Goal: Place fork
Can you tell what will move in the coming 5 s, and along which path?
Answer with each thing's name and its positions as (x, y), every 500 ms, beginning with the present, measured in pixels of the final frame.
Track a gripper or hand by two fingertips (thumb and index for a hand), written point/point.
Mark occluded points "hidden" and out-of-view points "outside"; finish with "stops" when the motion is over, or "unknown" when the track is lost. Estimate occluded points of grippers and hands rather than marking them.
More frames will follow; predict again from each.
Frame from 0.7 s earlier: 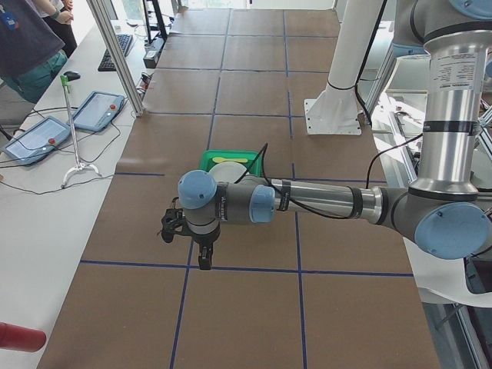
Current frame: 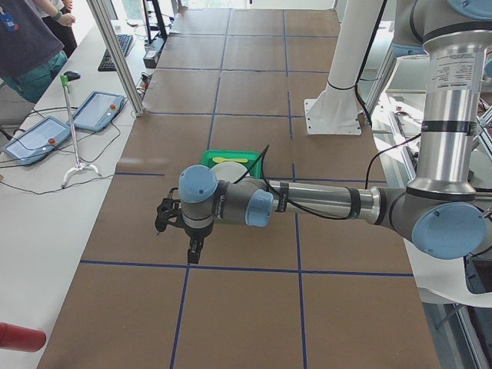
pale plastic fork: hidden (227, 186) (227, 186) (227, 186) (227, 186) (227, 186) (227, 186) (223, 182) (220, 185) (222, 195) (223, 204)
robot's left gripper: (196, 258)/(203, 231) (202, 215)/(209, 193) (219, 184)/(220, 166) (229, 190)/(231, 173) (233, 192)/(235, 178) (234, 190)/(235, 181) (234, 189)/(234, 185) (230, 186)/(230, 182) (226, 184)/(226, 180) (229, 203)/(230, 199) (230, 212)/(231, 208)

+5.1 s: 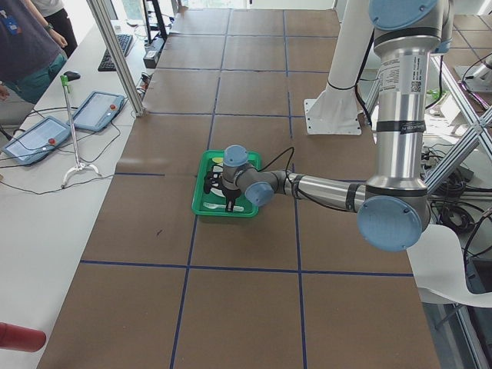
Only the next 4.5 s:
reacher tool with green handle: (74, 135) (74, 135) (74, 135) (74, 135) (74, 135) (69, 127) (51, 98) (38, 79) hidden hidden
human hand: (8, 94)/(5, 99) (8, 94)/(5, 100) (16, 93)/(12, 99) (23, 92)/(20, 98) (46, 84)/(43, 95) (61, 71)/(57, 86) (35, 55)/(34, 64) (17, 44)/(18, 50) outside outside
robot's left gripper: (230, 211)/(231, 207) (230, 210)/(230, 206) (229, 211)/(230, 204) (227, 208)/(231, 190) (211, 201)/(218, 181) (192, 228)/(204, 207) (216, 271)/(222, 244) (234, 279)/(237, 251) (237, 280)/(241, 251) (238, 282)/(241, 252)

